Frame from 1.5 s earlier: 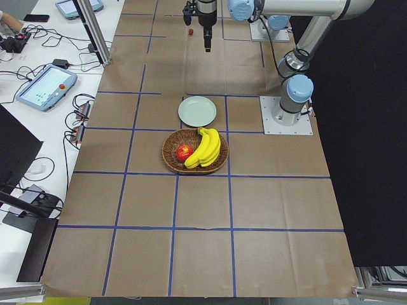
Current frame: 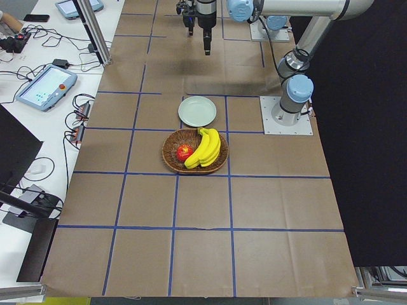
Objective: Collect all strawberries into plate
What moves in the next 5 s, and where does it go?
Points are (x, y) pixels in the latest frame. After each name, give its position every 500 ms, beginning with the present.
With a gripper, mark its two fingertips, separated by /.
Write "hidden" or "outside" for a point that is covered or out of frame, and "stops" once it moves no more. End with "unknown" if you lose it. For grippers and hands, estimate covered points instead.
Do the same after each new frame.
red strawberry: (191, 32) (189, 31) (188, 29) (187, 32) (188, 45) (188, 53) (187, 59) (186, 64) stops
robot's left gripper: (208, 55)/(208, 42) (208, 55)/(208, 42) (208, 55)/(208, 43) (208, 55)/(208, 42) (208, 55)/(208, 42) (208, 55)/(208, 42) (208, 55)/(208, 42) (208, 56)/(209, 43) (208, 62)/(208, 49) (196, 65)/(197, 52) (188, 69)/(189, 58)
robot's right gripper: (192, 36)/(194, 28) (191, 37)/(193, 31) (190, 35)/(191, 32) (187, 31)/(188, 28) (187, 43)/(188, 40) (193, 61)/(194, 58) (187, 67)/(188, 64) (187, 56)/(190, 48) (194, 30)/(196, 22) (202, 21)/(202, 14) (205, 26)/(204, 19)

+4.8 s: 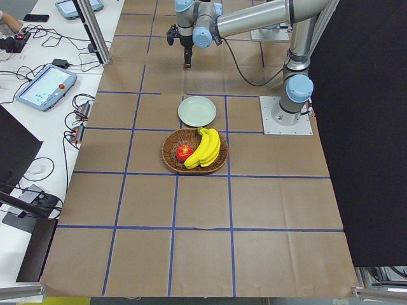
red strawberry: (186, 65) (186, 65) (186, 65) (186, 65) (186, 65) (185, 64) (190, 76) (195, 91) (200, 106) (203, 116) (203, 117)
robot's left gripper: (190, 67)/(191, 56) (184, 70)/(186, 59) (184, 69)/(185, 58) (184, 71)/(186, 60) (185, 71)/(186, 62) (185, 67)/(185, 62) (188, 78)/(189, 74) (201, 105)/(203, 100) (203, 116)/(205, 111) (201, 118)/(205, 109) (196, 112)/(200, 100)
robot's right gripper: (205, 24)/(204, 16) (206, 29)/(205, 21) (206, 30)/(205, 23) (204, 28)/(204, 25) (202, 26)/(202, 23) (197, 21)/(197, 19) (191, 24)/(191, 22) (190, 46)/(191, 43) (187, 63)/(188, 60) (185, 67)/(186, 63) (183, 65)/(186, 57)

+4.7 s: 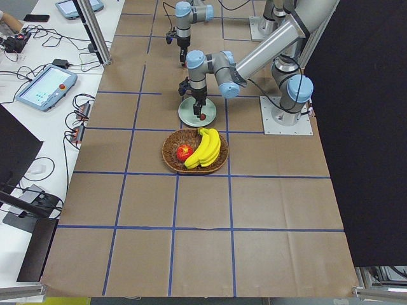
red strawberry: hidden hidden (187, 65) (187, 65) (187, 65) (188, 66) (189, 68) (190, 77) (192, 85) (194, 101) (195, 115)
red strawberry: hidden hidden (206, 18) (206, 18) (206, 18) (206, 18) (206, 17) (205, 15) (204, 13) (199, 13) (191, 23)
robot's left gripper: (200, 117)/(204, 106) (194, 106)/(197, 94) (192, 85)/(193, 73) (188, 69)/(189, 57) (183, 69)/(184, 57) (185, 70)/(186, 61) (186, 69)/(186, 65) (184, 68)/(184, 64) (185, 83)/(186, 80) (192, 108)/(194, 104) (192, 115)/(196, 108)
robot's right gripper: (184, 67)/(186, 62) (183, 58)/(186, 50) (188, 28)/(189, 19) (201, 12)/(201, 4) (209, 13)/(208, 6) (209, 20)/(208, 12) (208, 22)/(207, 15) (208, 21)/(207, 18) (206, 18)/(206, 15) (201, 16)/(201, 12) (192, 26)/(192, 23)

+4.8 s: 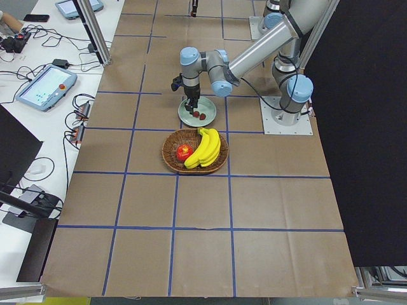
red strawberry: (193, 14) (186, 40) hidden hidden (182, 64) (182, 64) (182, 64) (182, 64) (182, 64) (181, 64) (184, 73)
robot's left gripper: (193, 113)/(195, 109) (192, 115)/(196, 106) (191, 105)/(194, 96) (191, 91)/(192, 82) (192, 83)/(192, 73) (193, 76)/(192, 64) (187, 67)/(186, 55) (186, 66)/(185, 55) (184, 70)/(184, 59) (183, 68)/(183, 63) (180, 71)/(181, 67)
robot's right gripper: (194, 19)/(195, 16) (187, 44)/(188, 40) (184, 63)/(185, 59) (182, 64)/(184, 58) (180, 43)/(182, 34) (186, 13)/(187, 5) outside outside outside stops

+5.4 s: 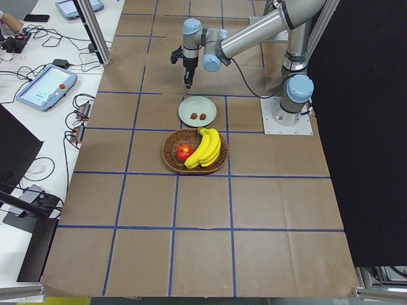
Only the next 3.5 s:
red strawberry: (188, 85) (189, 94) (189, 102) (189, 106) stops
robot's left gripper: (188, 87)/(190, 83) (200, 107)/(202, 102) (199, 106)/(203, 97) (199, 81)/(201, 69) (203, 41)/(204, 30) (209, 36)/(210, 25) (210, 40)/(211, 29) (210, 44)/(209, 32)

